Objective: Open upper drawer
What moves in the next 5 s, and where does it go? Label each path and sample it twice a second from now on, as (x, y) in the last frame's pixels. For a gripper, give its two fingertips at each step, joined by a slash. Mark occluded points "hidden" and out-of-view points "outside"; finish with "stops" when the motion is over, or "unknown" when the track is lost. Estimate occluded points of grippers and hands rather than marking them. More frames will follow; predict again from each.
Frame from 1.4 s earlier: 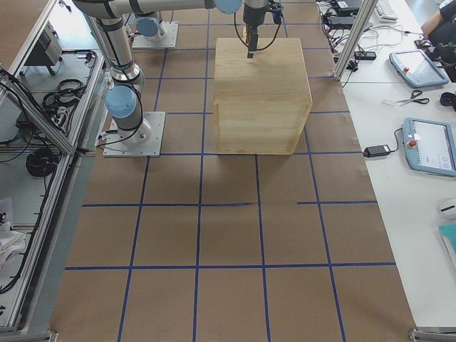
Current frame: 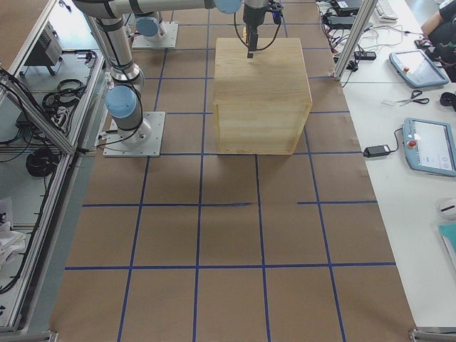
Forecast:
robot's left gripper: outside outside outside outside outside/(258, 3) (259, 12)/(261, 19) (261, 26)/(263, 32) (259, 36)/(260, 43) (258, 43)/(259, 49) (258, 45)/(259, 51) (257, 48)/(258, 54)

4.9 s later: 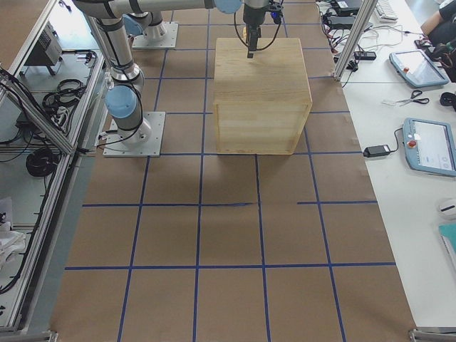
robot's left gripper: (257, 47)/(258, 53) (257, 49)/(258, 56) (257, 51)/(258, 57) (259, 50)/(259, 57) (259, 50)/(259, 57) (260, 48)/(260, 55) (260, 46)/(260, 53) (261, 45)/(261, 52) (261, 42)/(261, 50) stops

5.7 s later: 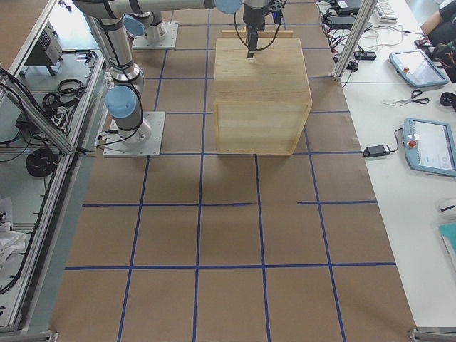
robot's left gripper: (262, 36)/(261, 45) (262, 35)/(261, 44) (261, 34)/(260, 42) (260, 33)/(259, 41) (260, 34)/(259, 42) (262, 31)/(261, 39) (263, 31)/(261, 39) (263, 30)/(261, 38) (263, 29)/(261, 37) (261, 15)/(259, 24) outside

